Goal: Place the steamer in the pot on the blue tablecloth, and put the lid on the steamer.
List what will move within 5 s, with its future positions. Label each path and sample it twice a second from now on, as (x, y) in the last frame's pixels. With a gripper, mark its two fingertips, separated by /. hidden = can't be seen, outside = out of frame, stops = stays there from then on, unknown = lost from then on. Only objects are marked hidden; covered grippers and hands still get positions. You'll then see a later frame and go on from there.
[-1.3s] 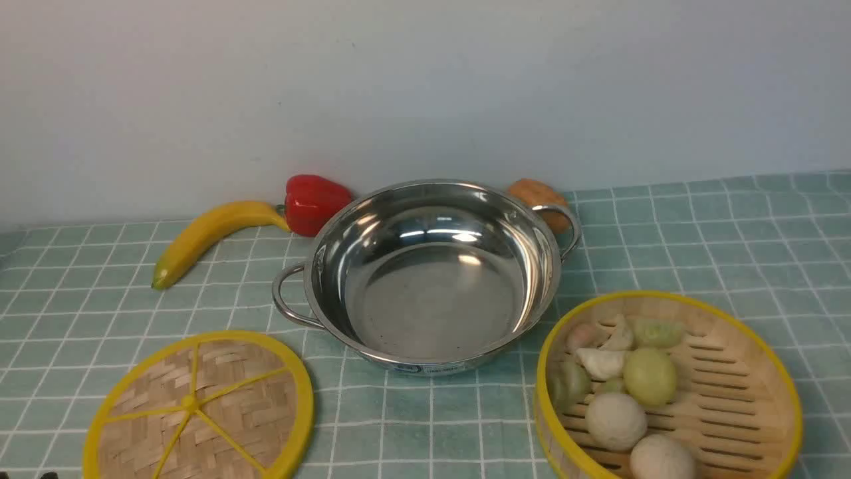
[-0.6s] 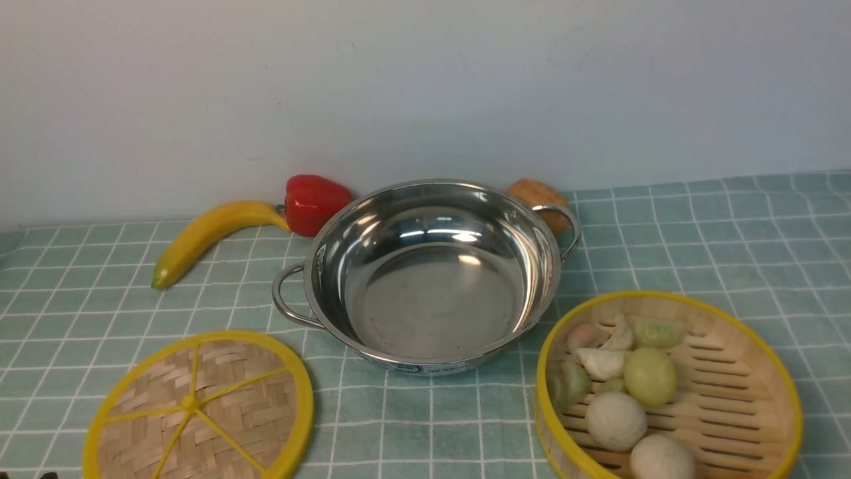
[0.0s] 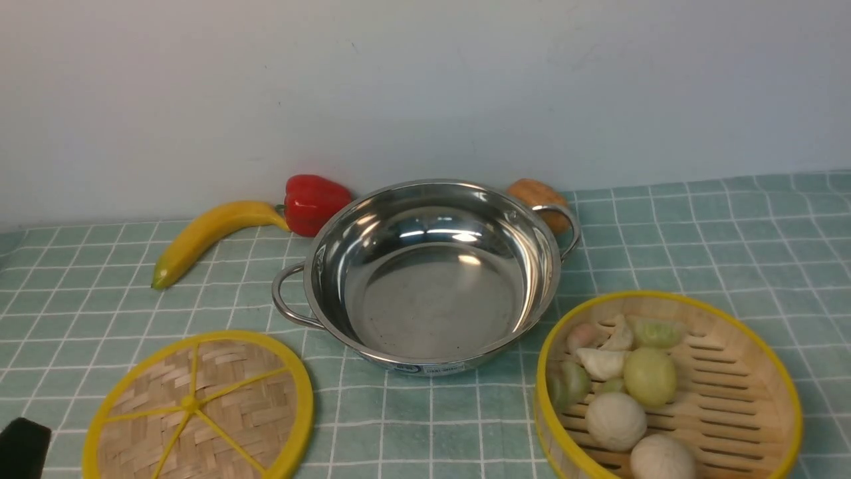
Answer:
yellow-rimmed bamboo steamer with food: (669, 397) (669, 397) (669, 397) (669, 397) (669, 397) (698, 408) (658, 281) (519, 250) (428, 265) (428, 274) (428, 274)
robot's left gripper: (28, 446)/(46, 434) outside outside (95, 415)/(130, 411) (119, 423)/(151, 420) (119, 422)/(151, 419) (117, 422)/(150, 419) (115, 421)/(147, 419) (117, 415)/(149, 413) (130, 402)/(162, 400) (163, 390)/(192, 389)
robot's right gripper: outside outside outside (824, 330)/outside (764, 364)/(794, 365) (789, 393)/(797, 393) (805, 276)/(814, 276) (530, 169)/(536, 168) (512, 249)/(518, 248) (499, 243)/(521, 241) (498, 67)/(543, 67)

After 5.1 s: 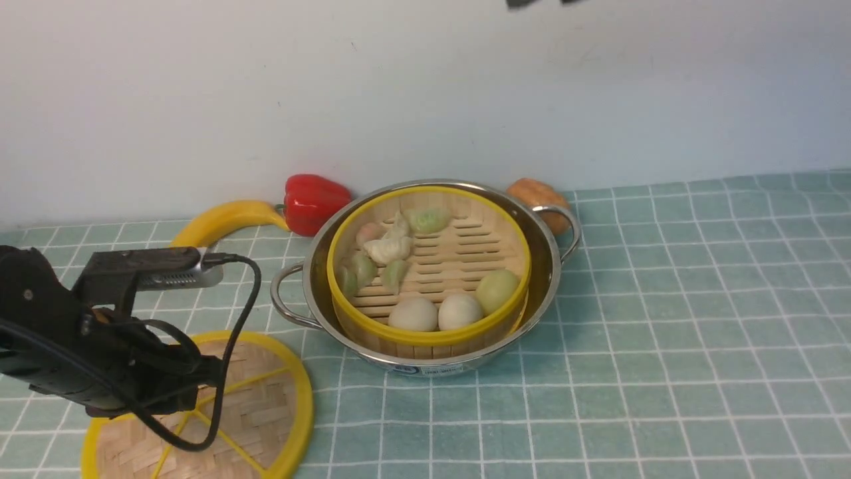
yellow-rimmed woven bamboo lid: (198, 415) (190, 336) (183, 256) (326, 237) (419, 237) (433, 247) (427, 254) stops
robot's left gripper: (169, 400)/(198, 399) (187, 410)/(214, 409) (116, 322)/(133, 323) (310, 197)/(324, 202) (415, 201)/(427, 208) (430, 212)/(442, 219) (419, 217)/(431, 224) (422, 226)/(433, 233) (417, 223)/(435, 234) (324, 82)/(364, 105) outside

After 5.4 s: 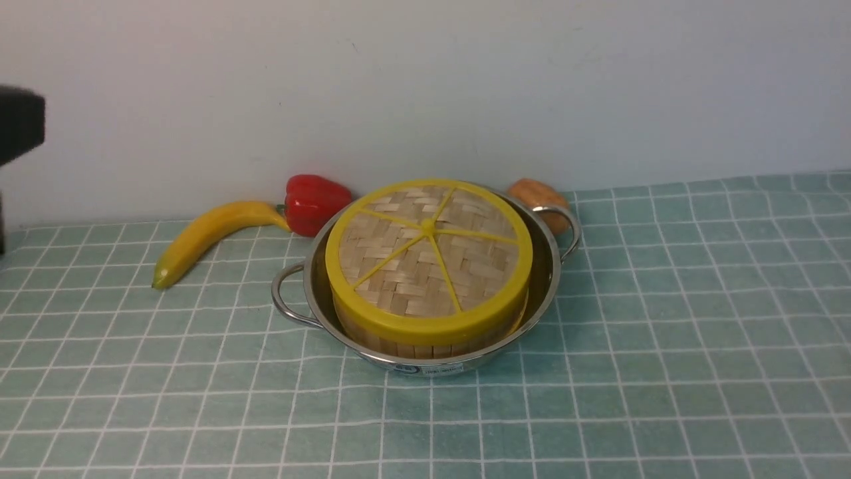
robot's left gripper: (27, 128)/(27, 128) (31, 343)/(32, 343) outside outside (21, 468)/(38, 469) outside outside stops

